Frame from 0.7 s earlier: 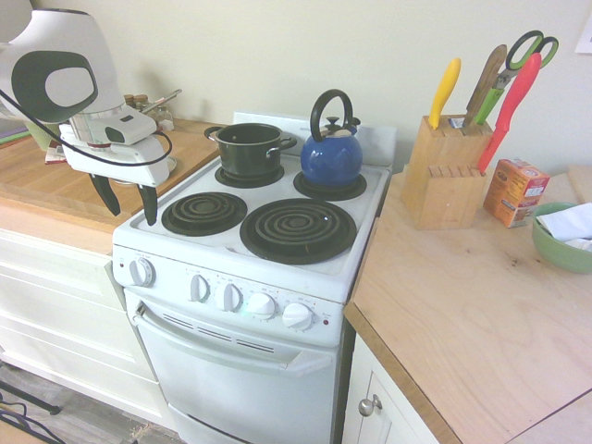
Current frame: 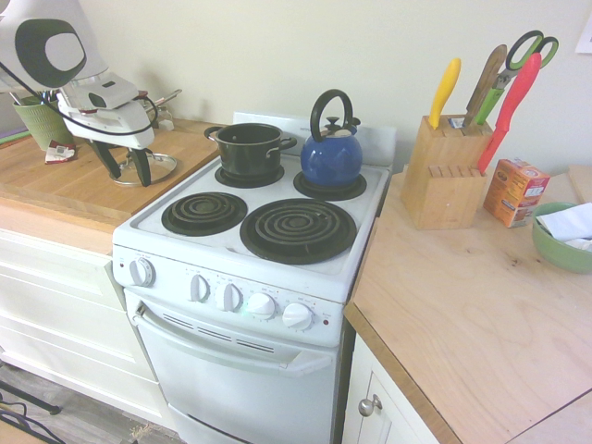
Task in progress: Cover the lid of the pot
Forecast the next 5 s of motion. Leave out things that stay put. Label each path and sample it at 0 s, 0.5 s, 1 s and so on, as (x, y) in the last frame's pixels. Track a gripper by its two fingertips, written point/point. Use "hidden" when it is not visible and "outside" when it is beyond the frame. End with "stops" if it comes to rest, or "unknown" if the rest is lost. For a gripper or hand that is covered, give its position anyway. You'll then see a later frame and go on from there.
glass pot lid: (143, 168) (143, 168) (143, 168) (144, 168) (144, 168) (145, 168) (150, 169) (149, 151) (162, 130) (199, 116) (225, 115)
gripper: (147, 186)/(119, 179) (151, 154)/(132, 145) (138, 156)/(127, 145) (142, 164)/(134, 152) (147, 163)/(139, 152) (140, 165)/(136, 159) (144, 162)/(143, 161) (153, 153)/(153, 153) (155, 117)/(155, 117) (207, 96)/(207, 96) (242, 104)/(242, 104)

